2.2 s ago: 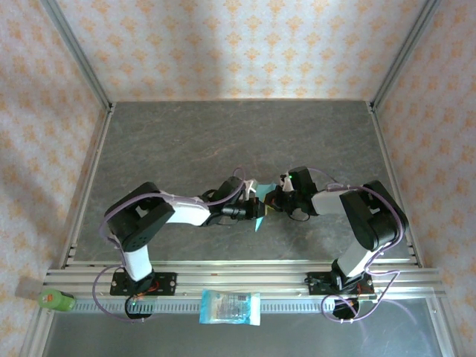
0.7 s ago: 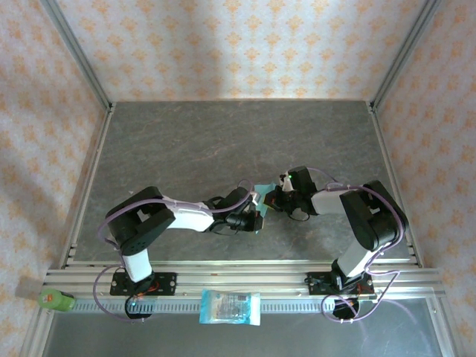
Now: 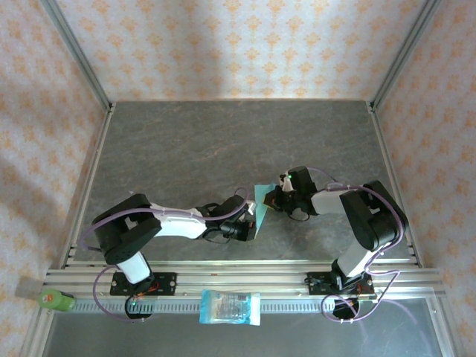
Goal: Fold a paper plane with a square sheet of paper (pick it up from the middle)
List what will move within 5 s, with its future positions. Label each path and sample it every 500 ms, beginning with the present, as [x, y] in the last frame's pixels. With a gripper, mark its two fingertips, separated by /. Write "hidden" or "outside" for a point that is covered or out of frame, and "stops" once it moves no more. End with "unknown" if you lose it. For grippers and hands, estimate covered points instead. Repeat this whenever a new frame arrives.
robot's left gripper: [254, 234]/[255, 234] [254, 221]/[254, 221] [263, 211]/[264, 211] [256, 216]/[257, 216] [255, 217]/[255, 217] [255, 216]/[255, 216] [255, 215]/[256, 215] [255, 215]/[256, 215] [254, 216]/[255, 216] [258, 213]/[258, 213] [264, 210]/[265, 210]
robot's right gripper: [264, 203]/[264, 203] [264, 203]/[264, 203] [264, 202]/[264, 202] [267, 194]/[267, 194] [258, 204]/[258, 204] [264, 192]/[264, 192] [270, 183]/[270, 183] [276, 174]/[276, 174] [263, 196]/[263, 196] stops

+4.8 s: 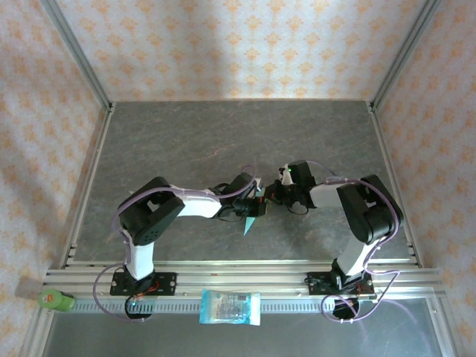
light blue paper plane: [255, 204] [255, 203] [256, 203] [256, 203] [256, 203] [257, 203] [260, 203] [257, 197] [252, 194] [247, 197] [246, 199]
robot's left gripper: [265, 210]/[265, 210] [257, 216]/[257, 216] [247, 225]/[247, 225] [240, 202]/[241, 202] [241, 203]/[242, 202] [248, 203]/[250, 202] [253, 205]/[256, 204] [254, 195]/[254, 195] [246, 197]/[247, 197] [244, 197]/[245, 198] [242, 198]/[248, 199]
robot's right gripper: [264, 196]/[264, 196] [264, 196]/[264, 196] [263, 196]/[263, 196] [266, 189]/[269, 191] [270, 199]/[274, 203] [270, 203]/[274, 206] [269, 202]/[273, 206] [269, 197]/[274, 202] [260, 186]/[266, 192] [253, 195]/[259, 200] [256, 198]/[256, 199]

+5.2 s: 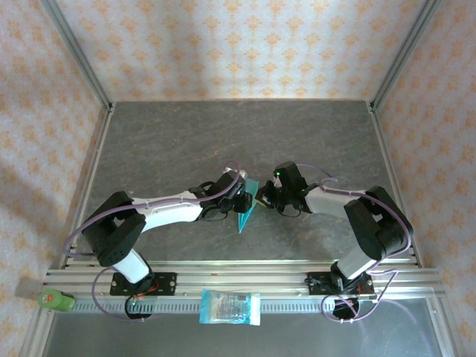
light blue paper plane: [246, 200] [246, 200] [246, 200] [246, 200] [247, 200] [248, 200] [244, 198] [236, 187] [233, 186] stops
robot's left gripper: [242, 199]/[249, 200] [241, 200]/[250, 201] [240, 203]/[251, 205] [240, 207]/[250, 208] [243, 209]/[248, 210] [242, 209]/[246, 210] [244, 209]/[245, 209] [233, 192]/[234, 192] [231, 195]/[232, 195] [229, 196]/[233, 197] [226, 197]/[235, 197]
robot's right gripper: [255, 199]/[256, 199] [255, 199]/[256, 199] [255, 199]/[256, 199] [255, 199]/[256, 199] [255, 199]/[256, 199] [255, 198]/[256, 199] [255, 197]/[258, 199] [269, 195]/[274, 199] stops

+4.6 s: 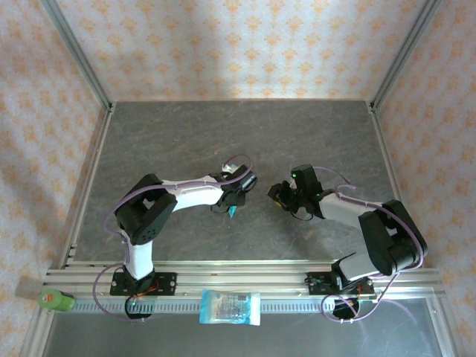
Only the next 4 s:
robot's left gripper: [229, 196]/[233, 197] [225, 197]/[235, 197] [225, 194]/[237, 193] [173, 169]/[199, 160] [127, 162]/[153, 151] [135, 171]/[161, 166] [139, 167]/[165, 163] stops
robot's right gripper: [269, 195]/[273, 199] [269, 195]/[274, 199] [278, 179]/[285, 184] [324, 154]/[345, 164] [330, 161]/[351, 169] [328, 163]/[352, 171] stops

